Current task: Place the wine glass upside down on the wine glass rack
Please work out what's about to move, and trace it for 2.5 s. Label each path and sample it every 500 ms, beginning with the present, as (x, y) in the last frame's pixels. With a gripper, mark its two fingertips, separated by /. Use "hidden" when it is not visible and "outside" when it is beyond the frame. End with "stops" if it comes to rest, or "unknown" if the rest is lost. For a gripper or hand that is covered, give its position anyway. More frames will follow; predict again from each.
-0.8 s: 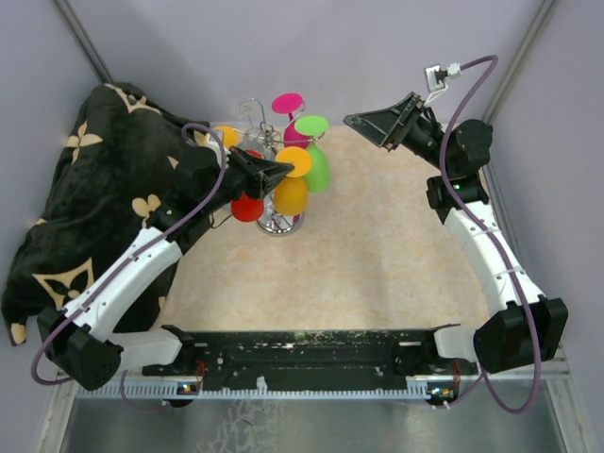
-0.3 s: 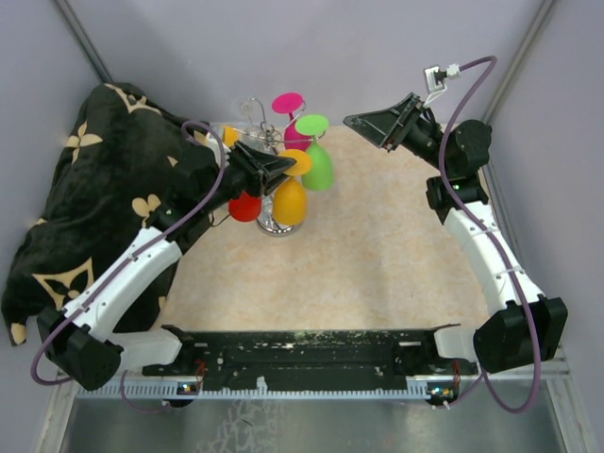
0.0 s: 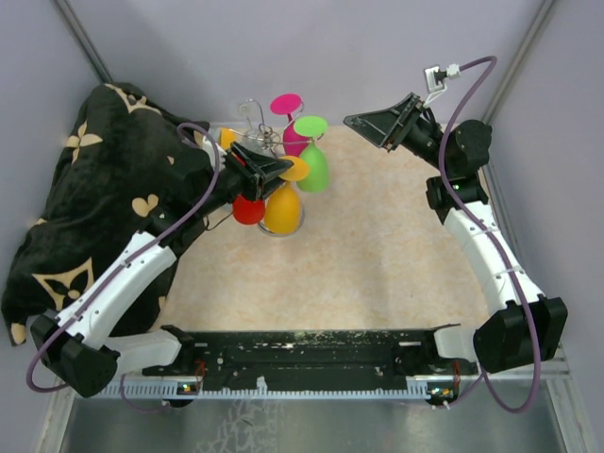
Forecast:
robot's left gripper: (290, 174)/(293, 163) (289, 179)/(292, 167) (286, 185)/(290, 173) (276, 190)/(284, 177) (256, 187)/(271, 175) (253, 188)/(268, 175)
robot's right gripper: (346, 117)/(349, 117) (346, 117)/(349, 117) (345, 119)/(348, 119) (344, 124)/(348, 124) (342, 128)/(351, 130) (348, 126)/(362, 128)

